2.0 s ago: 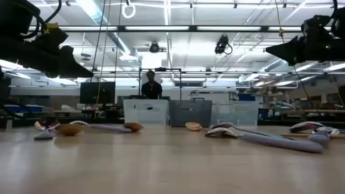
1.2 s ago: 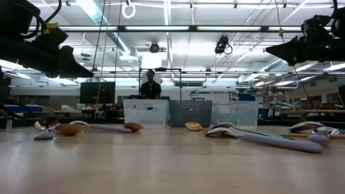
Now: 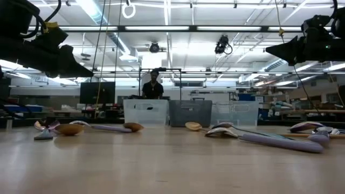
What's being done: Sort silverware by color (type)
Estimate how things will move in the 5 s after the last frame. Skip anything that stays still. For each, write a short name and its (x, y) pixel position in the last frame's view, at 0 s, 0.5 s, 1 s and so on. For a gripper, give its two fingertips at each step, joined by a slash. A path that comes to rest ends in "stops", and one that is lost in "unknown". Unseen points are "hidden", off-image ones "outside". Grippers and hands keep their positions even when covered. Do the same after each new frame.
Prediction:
robot's left gripper: (92, 76)/(93, 75) (93, 73)/(94, 73) (96, 53)/(97, 50) (94, 39)/(94, 36) (95, 11)/(95, 8) (106, 13)/(106, 10) (118, 34)/(121, 24) (119, 38)/(123, 25) (119, 41)/(122, 30) (119, 41)/(122, 30) (116, 45)/(120, 34)
robot's right gripper: (265, 50)/(265, 51) (265, 50)/(265, 51) (270, 46)/(270, 47) (271, 45)/(271, 46) (267, 42)/(267, 42) (252, 37)/(252, 38) (241, 42)/(242, 44) (241, 57)/(245, 63) (229, 72)/(234, 76) (229, 100)/(243, 105) (228, 120)/(243, 121)

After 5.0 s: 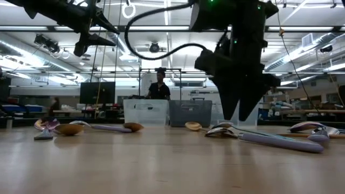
teal-handled iridescent spoon: (252, 132) (248, 132) (251, 130) (259, 126) (245, 99) (228, 74) (226, 74) (225, 77) (220, 85) (224, 94) (229, 103)
robot's right gripper: (228, 120)/(243, 121) (223, 135)/(236, 136) (228, 136)/(232, 136) (232, 132)/(233, 132) (220, 101)/(221, 102) (213, 75)/(214, 76) (216, 79)/(217, 79) (217, 75)/(217, 75) (210, 85)/(211, 85) (217, 94)/(217, 94) (222, 104)/(222, 104)

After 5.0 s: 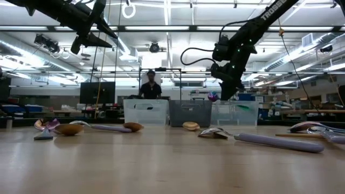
teal-handled iridescent spoon: (229, 103) (230, 109) (230, 114) (230, 119) (230, 121) stops
robot's left gripper: (113, 47)/(118, 39) (112, 48)/(118, 40) (112, 48)/(118, 40) (112, 48)/(118, 40) (112, 48)/(118, 40) (113, 48)/(118, 40) (113, 51)/(119, 42) (113, 51)/(118, 41) (114, 51)/(118, 41) (112, 51)/(117, 41) (109, 55)/(112, 43)
robot's right gripper: (222, 104)/(222, 104) (223, 113)/(224, 113) (226, 119)/(226, 119) (226, 121)/(227, 121) (222, 115)/(226, 116) (215, 99)/(220, 101) (211, 90)/(217, 93) (205, 87)/(212, 91) (198, 82)/(206, 85) (187, 98)/(197, 102) (197, 126)/(209, 128)

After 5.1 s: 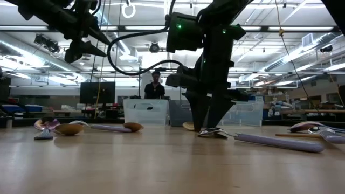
light wooden spoon: (204, 130) (207, 130) (208, 124) (203, 106) (189, 86) (185, 85) (185, 84) (188, 93) (192, 103) (195, 112) (196, 119)
robot's right gripper: (198, 131)/(210, 132) (205, 134)/(206, 134) (203, 124)/(204, 124) (198, 105)/(198, 105) (186, 86)/(186, 86) (184, 86)/(184, 86) (185, 84)/(185, 84) (190, 99)/(190, 99) (191, 111)/(192, 112) (191, 118)/(191, 118) (189, 117)/(193, 119)

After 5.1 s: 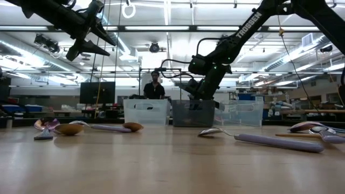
robot's left gripper: (110, 55)/(116, 46) (110, 55)/(116, 46) (110, 55)/(116, 46) (111, 55)/(116, 46) (111, 54)/(116, 45) (109, 57)/(114, 48) (100, 66)/(107, 57) (98, 68)/(105, 59) stops
robot's right gripper: (189, 116)/(193, 119) (187, 115)/(191, 117) (176, 98)/(180, 101) (162, 73)/(166, 76) (154, 59)/(158, 63) (160, 63)/(163, 67) (166, 62)/(170, 66) (174, 59)/(179, 63) (205, 56)/(210, 59) (238, 68)/(243, 70) (272, 71)/(275, 73)

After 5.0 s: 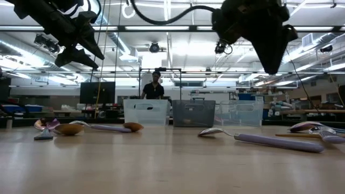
robot's right gripper: (272, 71)/(275, 73) (296, 69)/(301, 71) (315, 79)/(320, 81) (337, 105)/outside (339, 121)/outside (332, 127)/(341, 128) (338, 132)/outside outside outside outside outside

